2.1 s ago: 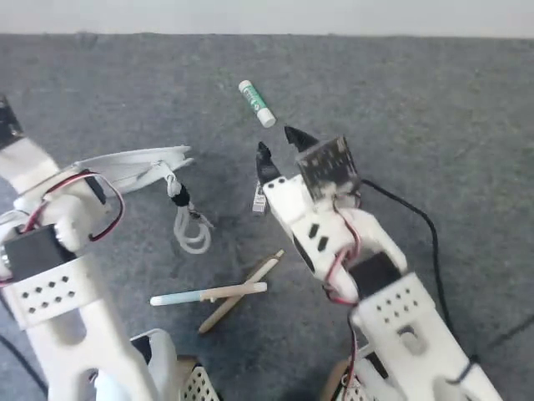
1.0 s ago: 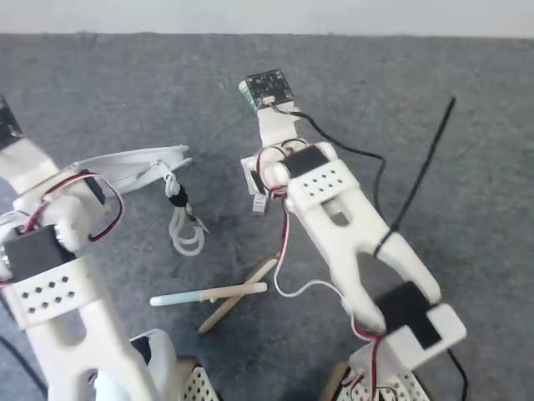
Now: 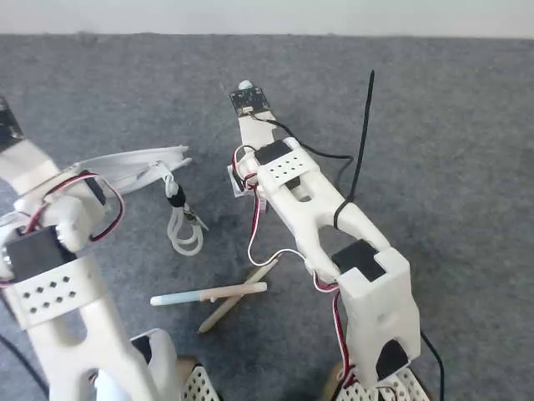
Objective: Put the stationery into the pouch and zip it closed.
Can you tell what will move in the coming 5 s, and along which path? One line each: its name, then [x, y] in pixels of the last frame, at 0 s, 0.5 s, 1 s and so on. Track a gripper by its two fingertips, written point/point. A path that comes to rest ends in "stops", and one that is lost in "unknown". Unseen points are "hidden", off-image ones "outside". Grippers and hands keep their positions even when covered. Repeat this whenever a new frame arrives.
small lilac eraser: [260, 197] [256, 202] [252, 205] [251, 204] [251, 203] [251, 200] [253, 202] [258, 204] [251, 211] [239, 220] [228, 229]
right gripper: [247, 192]/[274, 185] [247, 194]/[267, 190] [245, 196]/[260, 193] [242, 199]/[257, 196] [242, 198]/[257, 194] [242, 196]/[257, 192] [243, 198]/[258, 193] [248, 198]/[263, 192] [240, 208]/[256, 200] [230, 220]/[246, 211] [219, 232]/[236, 222]

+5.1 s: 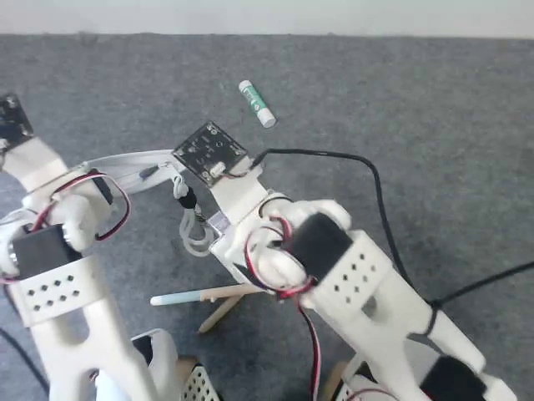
translucent white zipper pouch: [134, 173] [136, 172] [137, 172] [142, 171] [152, 169] [162, 168] [163, 168] [163, 168] [163, 168] [163, 168] [153, 169]
small lilac eraser: [226, 231] [219, 222] [207, 203] [198, 188] [192, 178] [188, 180] [166, 173] hidden hidden hidden hidden
left gripper: [93, 185]/[96, 179] [95, 185]/[97, 179] [95, 185]/[98, 179] [100, 183]/[103, 178] [108, 181]/[111, 175] [117, 181]/[119, 175] [118, 181]/[120, 175] [118, 181]/[120, 175] [118, 181]/[120, 175] [118, 181]/[120, 175] [109, 183]/[111, 178]
right gripper: [217, 235]/[234, 224] [208, 228]/[226, 216] [190, 209]/[213, 194] [179, 191]/[204, 175] [177, 180]/[200, 164] [174, 186]/[197, 167] [153, 179]/[173, 160] [147, 173]/[167, 153] [158, 172]/[179, 149] [169, 170]/[191, 145] [207, 152]/[233, 131]

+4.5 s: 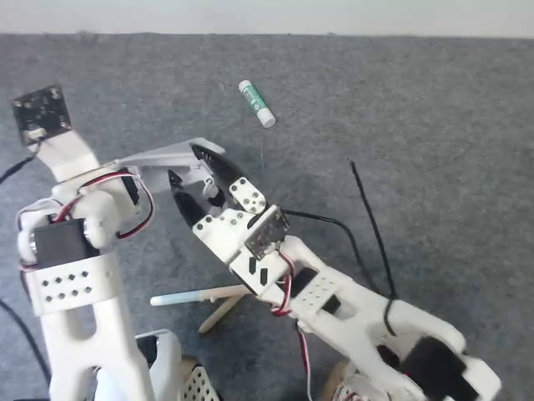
translucent white zipper pouch: [163, 168] [153, 169] [128, 175] [114, 177] [111, 178] [106, 178] [100, 179] [96, 180] stops
blue and pink pen: [209, 294] [209, 294] [209, 294] [209, 294] [209, 294] [210, 292] [213, 290] [220, 283] [249, 257] [278, 232] [285, 226]
left gripper: [118, 181]/[120, 175] [109, 183]/[111, 178] [87, 189]/[89, 184] [75, 193]/[77, 187] [72, 194]/[74, 189] [68, 196]/[70, 190] [64, 197]/[66, 191] stops
right gripper: [169, 170]/[191, 145] [207, 152]/[233, 131] [221, 187]/[249, 168] [223, 233]/[247, 212] [222, 279]/[239, 253] [225, 291]/[237, 269] [228, 295]/[237, 279] [235, 293]/[241, 282] [257, 265]/[264, 255] [279, 238]/[286, 228] [277, 228]/[289, 214]

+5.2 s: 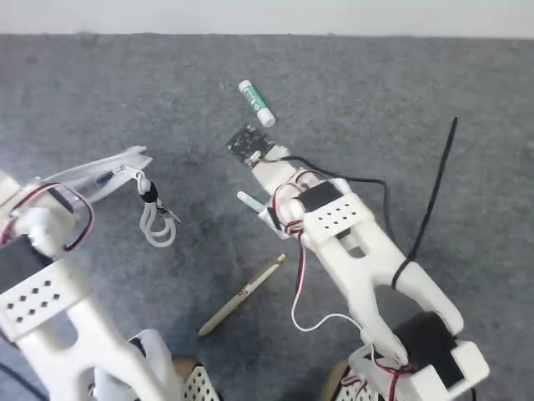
translucent white zipper pouch: [96, 180] [96, 180] [96, 180] [96, 180] [96, 180] [137, 170] [154, 183] [156, 188] stops
small lilac eraser: [82, 195] [82, 195] [82, 195] [82, 195] [82, 195] [114, 183] [137, 188] [143, 192] stops
blue and pink pen: [285, 226] [283, 225] [282, 224] [280, 223] [281, 223] [287, 225] [288, 228] [288, 226] [289, 228] [288, 224] [286, 214]
left gripper: [61, 198]/[63, 192] [61, 198]/[63, 192] [61, 198]/[63, 192] [61, 198]/[63, 192] [61, 198]/[63, 192] [96, 187]/[99, 181] [108, 193]/[111, 187] [110, 197]/[113, 191] stops
right gripper: [275, 226]/[288, 209] [267, 222]/[281, 207] [260, 219]/[274, 204] [256, 216]/[268, 204] [259, 213]/[268, 205] [267, 210]/[276, 203] [269, 207]/[279, 201] [269, 202]/[279, 196] [269, 200]/[279, 195] [267, 192]/[280, 187] [268, 180]/[282, 176]

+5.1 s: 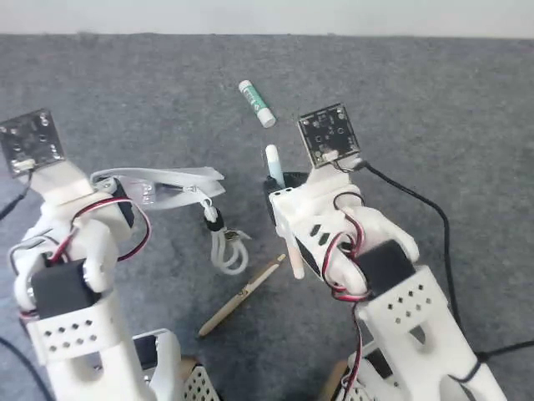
blue and pink pen: [285, 212] [270, 193] [243, 168] [213, 186] [212, 178] [213, 174] [192, 163] [161, 174] [151, 190] [166, 192] [172, 194]
right gripper: [269, 177]/[283, 174] [253, 159]/[270, 155] [228, 142]/[248, 135] [190, 171]/[208, 157] [191, 163]/[213, 150] [193, 158]/[219, 145] [169, 147]/[191, 134] [136, 161]/[155, 147] [129, 184]/[147, 168] [149, 189]/[164, 175] [156, 194]/[170, 177]

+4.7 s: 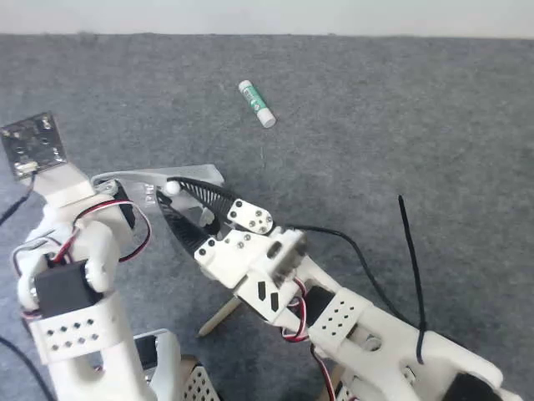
translucent white zipper pouch: [157, 189] [159, 188] [160, 187] [161, 187] [160, 186] [159, 186] [149, 187] [131, 187] [121, 187] stops
small lilac eraser: [146, 195] [146, 194] [146, 193] [146, 192] [146, 192] [146, 192] [135, 193] [116, 195] [105, 196] stops
blue and pink pen: [173, 194] [172, 195] [171, 196] [170, 196] [169, 196] [168, 196] [156, 196] [137, 194] [125, 194] stops
beige pen: [242, 295] [242, 295] [242, 295] [242, 295] [242, 295] [242, 295] [242, 295] [242, 295] [242, 295] [245, 293] [258, 299]
left gripper: [112, 200]/[115, 194] [113, 199]/[117, 193] [115, 199]/[118, 193] [115, 199]/[118, 193] [114, 199]/[117, 193] [113, 200]/[117, 194] [105, 201]/[109, 195] [92, 203]/[95, 197] [83, 205]/[87, 199] stops
right gripper: [157, 191]/[169, 178] [155, 196]/[171, 176] [153, 200]/[173, 174] [160, 203]/[181, 175] [176, 210]/[199, 183] [201, 231]/[224, 209] [223, 249]/[248, 231] [242, 260]/[270, 245] [253, 270]/[282, 258] [254, 273]/[281, 265] [265, 272]/[284, 270]

